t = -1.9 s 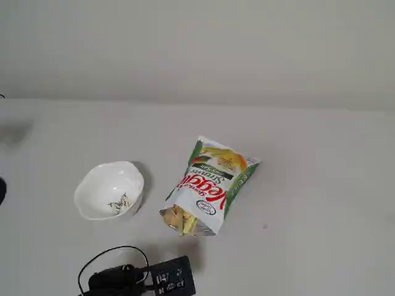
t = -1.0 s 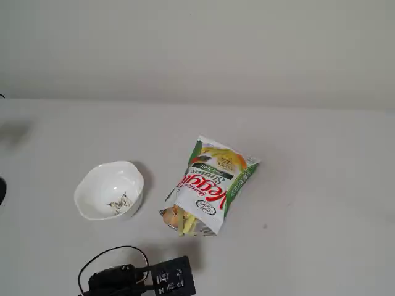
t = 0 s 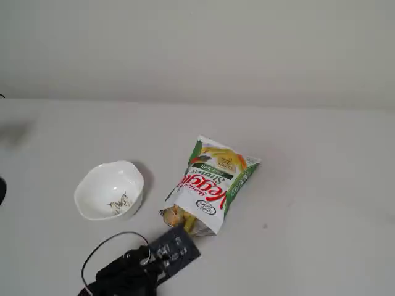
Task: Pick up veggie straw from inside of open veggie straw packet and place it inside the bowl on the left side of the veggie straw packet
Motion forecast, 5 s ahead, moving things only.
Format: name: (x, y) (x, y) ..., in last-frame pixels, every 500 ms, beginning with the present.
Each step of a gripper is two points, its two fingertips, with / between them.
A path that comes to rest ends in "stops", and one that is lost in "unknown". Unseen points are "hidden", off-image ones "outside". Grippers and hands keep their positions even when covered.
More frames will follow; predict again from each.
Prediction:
yellow veggie straw: (190, 223) hidden (190, 223) hidden hidden hidden hidden (177, 230) (106, 194) (115, 197) (121, 199)
black robot gripper: (141, 252)/(146, 255) (165, 234)/(171, 239) (173, 229)/(183, 235) (180, 224)/(191, 231) (184, 221)/(195, 228) (185, 221)/(193, 227) (184, 222)/(190, 227) (167, 233)/(172, 238) (98, 199)/(103, 203) (106, 200)/(111, 205) (115, 204)/(121, 209)

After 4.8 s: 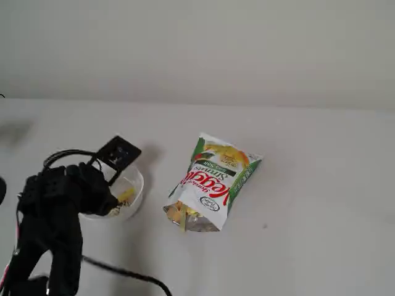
black robot gripper: (110, 200)/(116, 206) (122, 210)/(128, 214) (133, 219)/(140, 223) (140, 249)/(145, 251) (140, 253)/(145, 255) stops

